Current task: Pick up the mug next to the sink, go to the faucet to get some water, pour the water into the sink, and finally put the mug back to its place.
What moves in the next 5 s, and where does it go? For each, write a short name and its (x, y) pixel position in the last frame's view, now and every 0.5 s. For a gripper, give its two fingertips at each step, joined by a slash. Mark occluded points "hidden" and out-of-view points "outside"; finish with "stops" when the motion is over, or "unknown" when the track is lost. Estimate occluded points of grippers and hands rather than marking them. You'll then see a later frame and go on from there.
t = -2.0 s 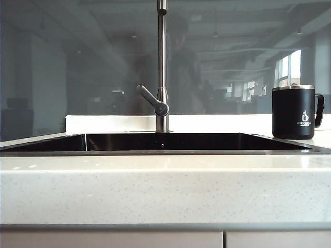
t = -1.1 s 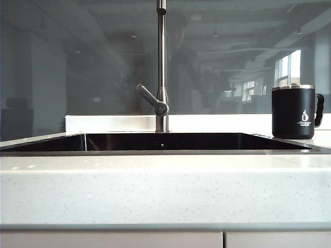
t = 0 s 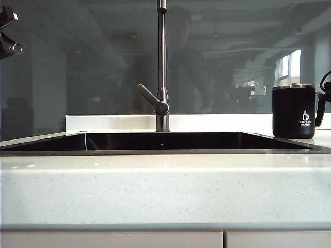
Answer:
black mug: (295, 112) (295, 112) (294, 110) (255, 84) (169, 49) (163, 38) (163, 34) stops
robot's left gripper: (23, 48)/(25, 47) (23, 48)/(25, 47) (23, 48)/(25, 47) (44, 55)/(45, 54) (109, 75)/(116, 71) (132, 73)/(141, 67) (139, 82)/(149, 77) (141, 86)/(149, 81) (146, 87)/(150, 82) (146, 86)/(151, 82) (143, 92)/(150, 89)
robot's right gripper: (326, 98)/outside (314, 106)/(325, 107) (316, 107)/(317, 107) (277, 68)/(279, 69) (184, 50)/(185, 50) (187, 35)/(189, 36) stops

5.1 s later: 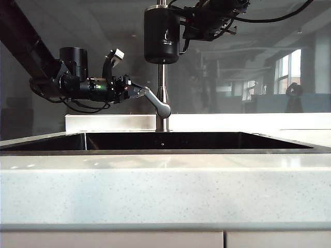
black mug: (163, 35) (164, 36) (164, 37) (171, 43) (193, 58) (211, 55) (219, 42) (226, 33) (227, 29) (215, 34) (211, 51)
robot's left gripper: (143, 92)/(150, 89) (143, 92)/(150, 89) (137, 92)/(145, 91) (138, 92)/(146, 90) (135, 92)/(141, 90) stops
robot's right gripper: (187, 37)/(189, 37) (187, 38)/(189, 38) (187, 39)/(189, 39) (188, 40)/(189, 41) (209, 41)/(210, 40) (211, 37)/(212, 36) (210, 21)/(210, 19) (212, 14)/(212, 12) (211, 9)/(210, 7) (224, 11)/(224, 10) (232, 49)/(233, 49)

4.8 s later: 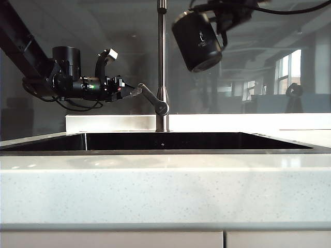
black mug: (199, 41) (238, 70) (289, 87) (302, 101) (303, 109) (304, 111) stops
robot's right gripper: (222, 35)/(224, 35) (269, 70)/(271, 70) (329, 87)/outside outside outside (330, 101)/outside outside outside (311, 66)/(312, 66) (303, 61)/(303, 61) outside

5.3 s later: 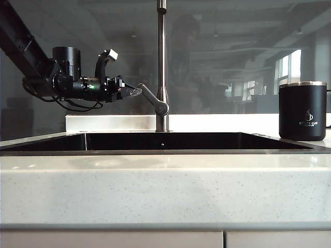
robot's left gripper: (135, 92)/(142, 90) (135, 92)/(142, 90) (135, 92)/(142, 90) (135, 92)/(142, 90) (135, 92)/(142, 90) (134, 92)/(141, 90) (130, 64)/(137, 61) (113, 7)/(115, 7) outside outside outside

